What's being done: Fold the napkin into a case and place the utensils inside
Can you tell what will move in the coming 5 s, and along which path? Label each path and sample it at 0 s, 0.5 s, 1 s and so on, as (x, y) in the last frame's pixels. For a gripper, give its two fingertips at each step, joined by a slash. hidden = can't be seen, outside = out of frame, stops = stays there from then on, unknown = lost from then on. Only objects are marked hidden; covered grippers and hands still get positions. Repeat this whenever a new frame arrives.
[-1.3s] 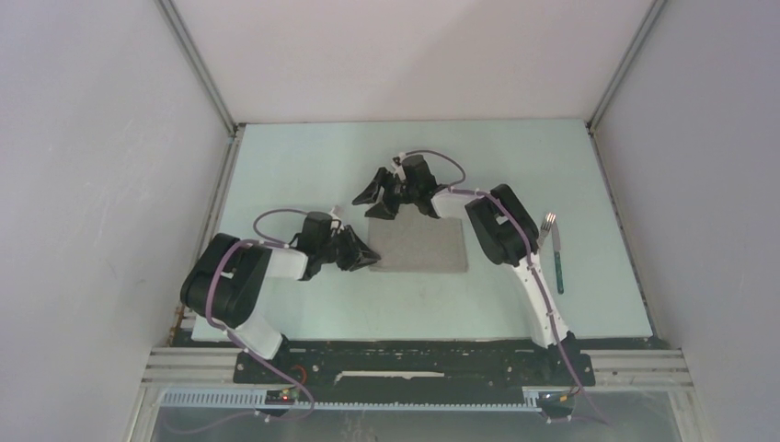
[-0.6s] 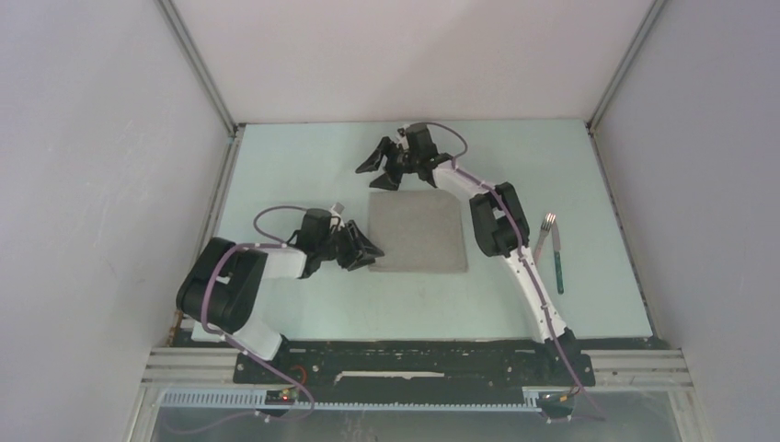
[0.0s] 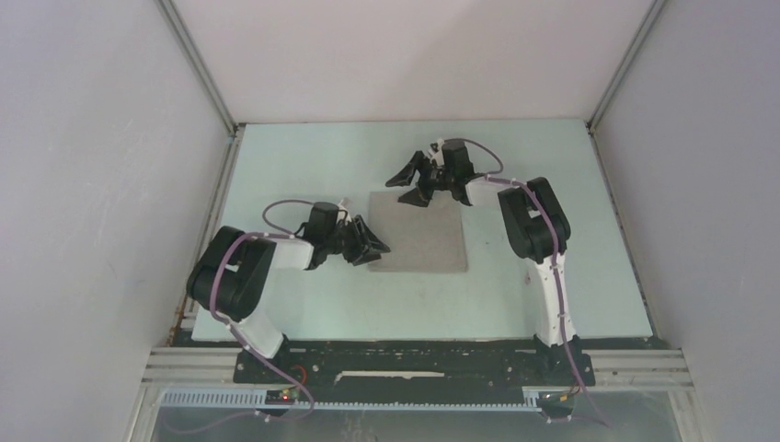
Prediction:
robot's left gripper: (381, 255)/(389, 249) (381, 258)/(388, 252) (380, 234)/(396, 222) (392, 200)/(409, 186) (388, 219)/(403, 204) (382, 232)/(399, 221) (383, 258)/(399, 246) (382, 262)/(396, 252) (376, 246)/(394, 235) (379, 261)/(390, 253) (401, 283)/(410, 276)
robot's right gripper: (389, 183)/(399, 197) (405, 178)/(414, 193) (437, 163)/(446, 182) (432, 176)/(441, 194) (454, 178)/(461, 198) (453, 177)/(467, 194) (435, 241)/(449, 257) (460, 238)/(477, 254) (464, 256)/(470, 262) (466, 259)/(468, 261) (485, 254)/(489, 258)

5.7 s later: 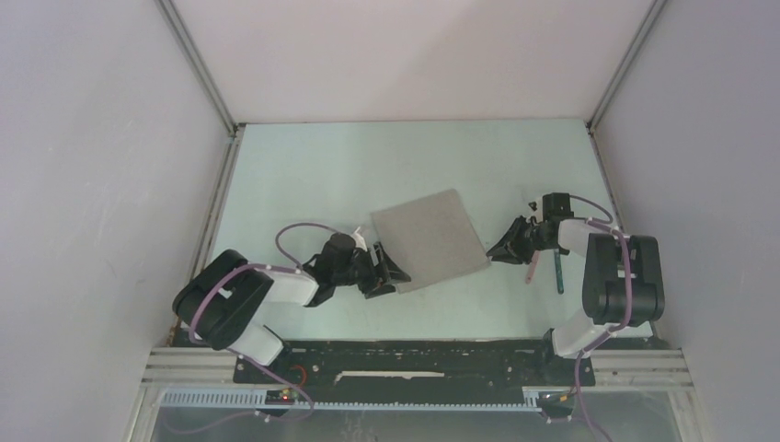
robot's left gripper: (395, 288)/(409, 278) (384, 286)/(401, 278) (381, 285)/(398, 276) (379, 284)/(396, 275) (374, 279)/(391, 270) (357, 268)/(374, 258) (348, 268)/(365, 257) stops
robot's right gripper: (488, 254)/(492, 257) (486, 255)/(488, 258) (485, 256)/(487, 258) (486, 257)/(486, 257) (476, 256)/(476, 256) (423, 233)/(423, 233) (398, 210)/(398, 210) (391, 212)/(391, 212) (386, 214)/(386, 214) stops

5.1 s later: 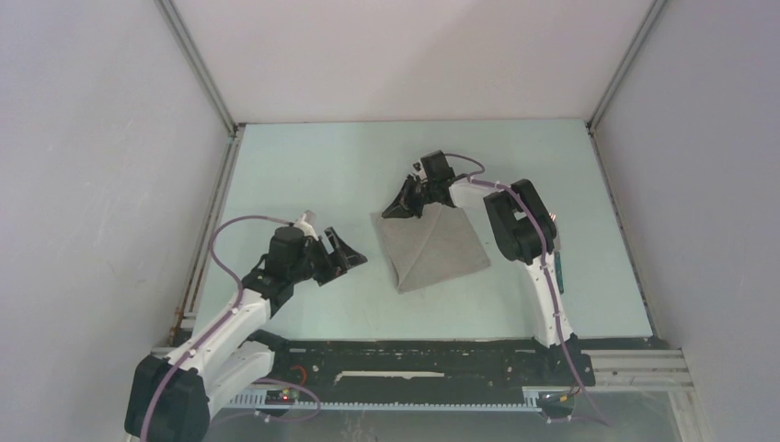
robot's left gripper: (347, 269)/(364, 258) (370, 241)/(383, 229) (395, 211)/(400, 206) (386, 217)/(391, 212) (381, 222)/(385, 218) stops
robot's right gripper: (383, 216)/(383, 216) (413, 188)/(422, 199) (432, 188)/(439, 197) (426, 179)/(435, 194) (431, 181)/(440, 196) (451, 174)/(459, 190) (397, 191)/(407, 204) (383, 239)/(390, 255) (386, 251)/(395, 264) (377, 272)/(387, 284) (383, 280)/(395, 290)

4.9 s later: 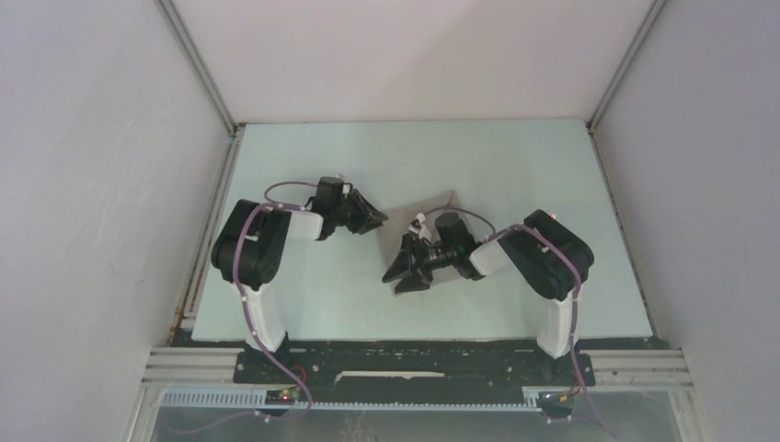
robot's left gripper: (381, 222)/(385, 218) (374, 215)/(389, 202) (372, 278)/(389, 272) (387, 286)/(398, 282) (399, 283)/(405, 280) (394, 288)/(406, 282) (386, 285)/(397, 278) (376, 276)/(385, 268) (371, 273)/(381, 265) (374, 268)/(384, 258) (372, 267)/(383, 257)
robot's right gripper: (383, 280)/(394, 290) (427, 242)/(438, 253) (477, 247)/(489, 253) (483, 254)/(493, 259) (483, 257)/(490, 260) (482, 260)/(488, 263) (486, 261)/(486, 261) (488, 254)/(488, 254) (489, 251)/(489, 251) (498, 237)/(502, 238) (435, 254)/(452, 248)

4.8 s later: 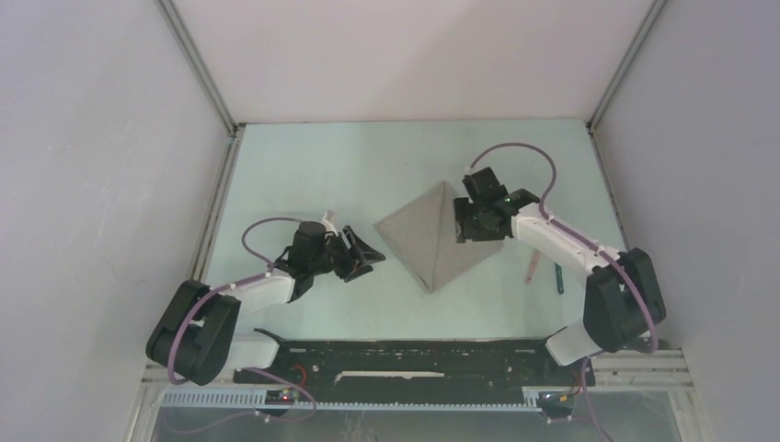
robot's left gripper: (372, 267)/(383, 256) (372, 266)/(383, 255) (371, 265)/(382, 255) (370, 265)/(381, 254) (369, 264)/(380, 253) (368, 264)/(379, 252) (373, 262)/(384, 248) (384, 247)/(391, 233) (386, 245)/(392, 233) (388, 237)/(390, 231) (387, 235)/(387, 235)
robot's right gripper: (461, 240)/(483, 238) (415, 285)/(424, 279) (419, 288)/(428, 282) (415, 286)/(427, 276) (419, 284)/(428, 276) (419, 281)/(426, 276) (423, 277)/(423, 277) (418, 270)/(418, 270) (417, 269)/(417, 269) (417, 270)/(417, 270) (416, 280)/(417, 279)

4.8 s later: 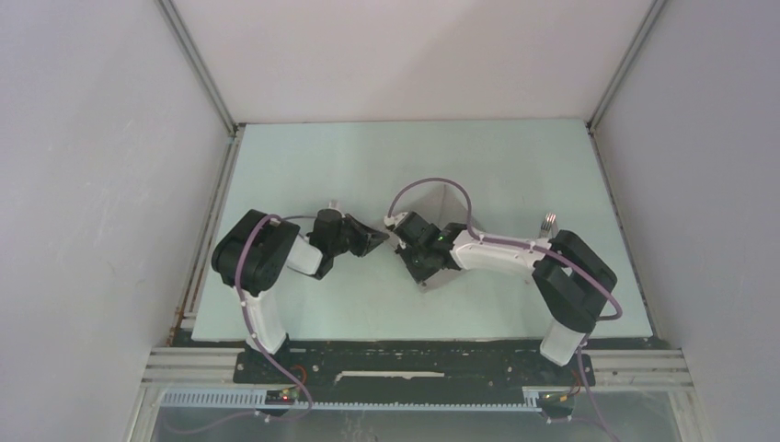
grey cloth napkin: (438, 236) (436, 238) (436, 238) (436, 239) (433, 242) (412, 248) (331, 249) (305, 256) (338, 262) (349, 259) (349, 259)
robot's left gripper: (387, 235)/(387, 235) (387, 236)/(387, 236) (388, 236)/(388, 236) (388, 234)/(388, 234) (388, 221)/(388, 221) (378, 212)/(378, 212) (303, 201)/(303, 201) (341, 214)/(341, 214) (389, 225)/(389, 225) (376, 211)/(398, 207) (366, 269)/(389, 271)
robot's right gripper: (417, 276)/(417, 276) (407, 288)/(416, 280) (412, 282)/(420, 277) (419, 276)/(419, 276) (406, 271)/(406, 271) (391, 270)/(391, 270) (305, 264)/(305, 264) (332, 272)/(332, 272) (385, 279)/(385, 279) (400, 279)/(412, 285) (408, 292)/(420, 296)

